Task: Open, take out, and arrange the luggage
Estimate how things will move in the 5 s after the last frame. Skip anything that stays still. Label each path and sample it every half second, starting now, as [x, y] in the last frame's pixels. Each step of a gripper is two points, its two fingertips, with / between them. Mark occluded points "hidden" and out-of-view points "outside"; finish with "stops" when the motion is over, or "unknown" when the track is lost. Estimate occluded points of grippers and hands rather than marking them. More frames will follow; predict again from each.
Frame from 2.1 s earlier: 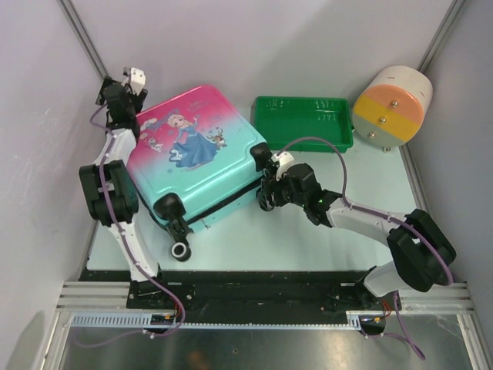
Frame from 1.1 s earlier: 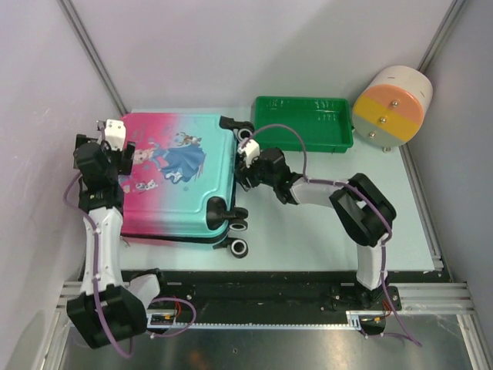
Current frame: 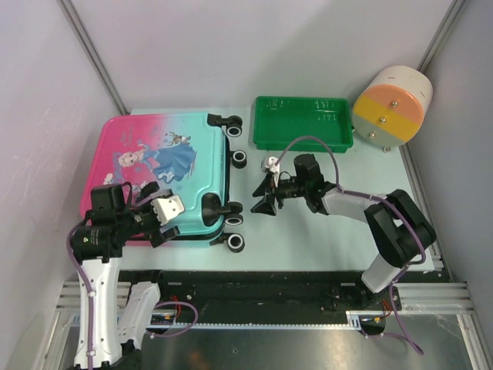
pink and teal suitcase: [158, 178] [158, 177] [159, 176] [161, 174] [166, 164] [166, 160] [166, 160] [166, 160] [166, 160] [166, 160] [172, 153]
robot's left gripper: [163, 200]/[176, 227] [164, 195]/[177, 221] [166, 193]/[179, 220] [170, 189]/[184, 212] [180, 171]/[197, 190] [180, 163]/[202, 178] [130, 178]/[156, 182] [131, 174]/[157, 180] [135, 180]/[161, 186] [153, 190]/[175, 207] [147, 187]/[168, 202]
robot's right gripper: [250, 210]/[252, 195] [231, 218]/[232, 203] [226, 206]/[227, 200] [232, 203]/[232, 203] [233, 204]/[233, 204] [223, 204]/[223, 204] [211, 212]/[211, 212] [203, 223]/[207, 212] [235, 181]/[244, 157] [244, 182]/[246, 157] [238, 180]/[238, 161]

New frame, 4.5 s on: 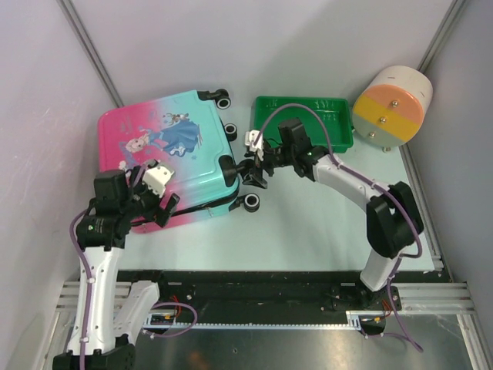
pink and teal suitcase: [166, 160] [172, 152] [178, 144] [179, 140] [180, 140] [164, 139] [163, 139] [163, 139] [162, 138] stops
robot's left gripper: [153, 190]/[175, 207] [144, 186]/[166, 200] [119, 184]/[144, 192] [125, 158]/[154, 166] [185, 183]/[201, 200] [131, 184]/[151, 197] [165, 167]/[186, 184] [161, 166]/[185, 178] [152, 178]/[177, 186] [145, 178]/[172, 185] [135, 174]/[164, 180]
robot's right gripper: [243, 182]/[245, 156] [237, 181]/[237, 163] [199, 212]/[203, 193] [183, 211]/[190, 192] [240, 140]/[252, 123] [255, 137]/[268, 127] [237, 158]/[246, 149] [220, 170]/[230, 158] [226, 162]/[226, 162] [219, 184]/[231, 174] [204, 158]/[225, 147]

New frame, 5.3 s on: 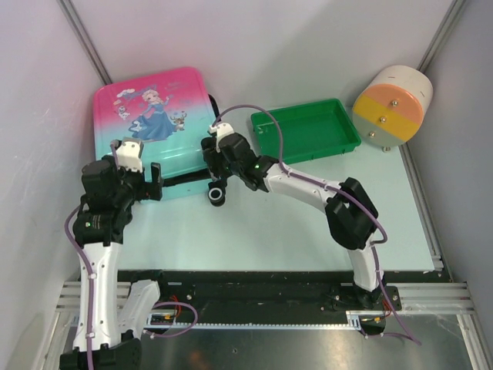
pink and teal suitcase: [159, 136] [166, 141] [173, 142] [176, 142] [176, 142] [175, 142] [171, 137] [166, 133] [162, 131] [156, 130] [128, 129]
robot's left gripper: [131, 174]/[160, 178] [134, 180]/[161, 183] [143, 187]/[168, 189] [176, 162]/[200, 176] [214, 179]/[239, 189] [222, 185]/[229, 187] [191, 159]/[206, 163] [165, 155]/[193, 162] [149, 135]/[180, 160] [198, 181]/[212, 201] [119, 134]/[146, 141]
robot's right gripper: [210, 169]/[226, 161] [220, 176]/[232, 172] [216, 189]/[234, 184] [240, 152]/[263, 145] [270, 157]/[294, 152] [269, 155]/[291, 151] [255, 150]/[267, 146] [207, 133]/[217, 127] [193, 132]/[203, 125] [179, 128]/[190, 119] [176, 132]/[190, 115]

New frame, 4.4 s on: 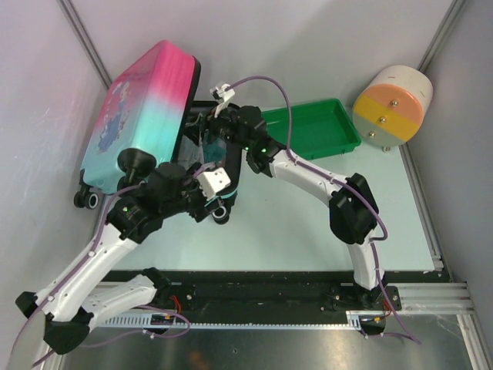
pink and teal suitcase: [159, 130] [131, 129] [114, 128] stops
green plastic tray: [305, 132] [305, 132] [305, 132] [305, 132] [305, 134] [303, 151] [299, 164] [297, 171] stops
robot's left gripper: [203, 182]/[216, 202] [125, 138]/[151, 146] [96, 130]/[130, 136] [152, 152]/[176, 166] [172, 165]/[192, 183] [167, 168]/[189, 183] [174, 153]/[193, 163] [186, 155]/[206, 169] [183, 161]/[202, 177] [180, 157]/[199, 170] [180, 157]/[198, 165]
robot's right gripper: [180, 129]/[190, 120] [174, 126]/[189, 111] [207, 181]/[217, 161] [259, 160]/[271, 140] [303, 168]/[308, 147] [293, 179]/[293, 176] [285, 205]/[286, 196] [302, 195]/[308, 178] [314, 184]/[325, 168] [312, 180]/[322, 166] [312, 179]/[322, 165]

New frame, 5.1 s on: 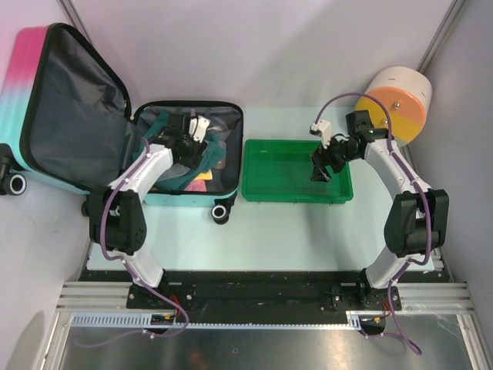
grey folded garment: [173, 154] [174, 153] [182, 150] [198, 162] [198, 159] stops
robot's left gripper: [182, 158]/[196, 164] [188, 160]/[188, 160] [198, 139]/[198, 139] [214, 163]/[216, 164] [203, 154]/[221, 169] [209, 160]/[223, 181] [213, 165]/[216, 169] [211, 154]/[214, 157] [209, 164]/[218, 186] [211, 169]/[211, 169] [206, 155]/[210, 161]
robot's right gripper: [312, 178]/[322, 165] [312, 174]/[323, 162] [310, 152]/[321, 149] [308, 148]/[318, 147] [307, 148]/[317, 148] [311, 148]/[321, 148] [313, 148]/[323, 148] [304, 147]/[314, 148] stops

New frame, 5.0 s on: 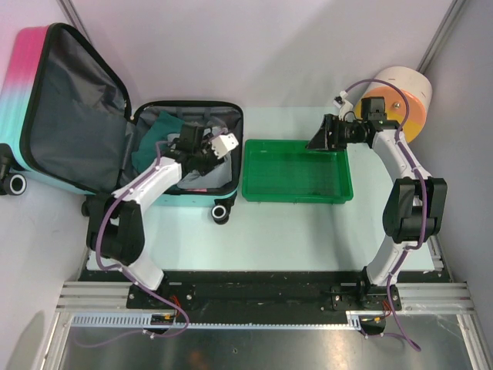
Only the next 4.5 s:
grey folded garment: [201, 158] [201, 158] [201, 158] [201, 158] [205, 157] [233, 148] [262, 161] [282, 166] stops
robot's left gripper: [204, 154]/[211, 166] [184, 142]/[203, 155] [166, 160]/[182, 155] [175, 166]/[188, 158] [192, 155]/[192, 155] [242, 143]/[242, 143] [281, 167]/[281, 167] [296, 181]/[308, 184] [268, 155]/[279, 163] [271, 173]/[283, 184]
robot's right gripper: [306, 147]/[316, 149] [305, 148]/[316, 149] [303, 149]/[313, 150] [302, 150]/[313, 151] [302, 146]/[313, 146] [292, 134]/[304, 139] [302, 146]/[313, 155] [306, 158]/[318, 168] [314, 146]/[327, 150] [306, 162]/[318, 161]

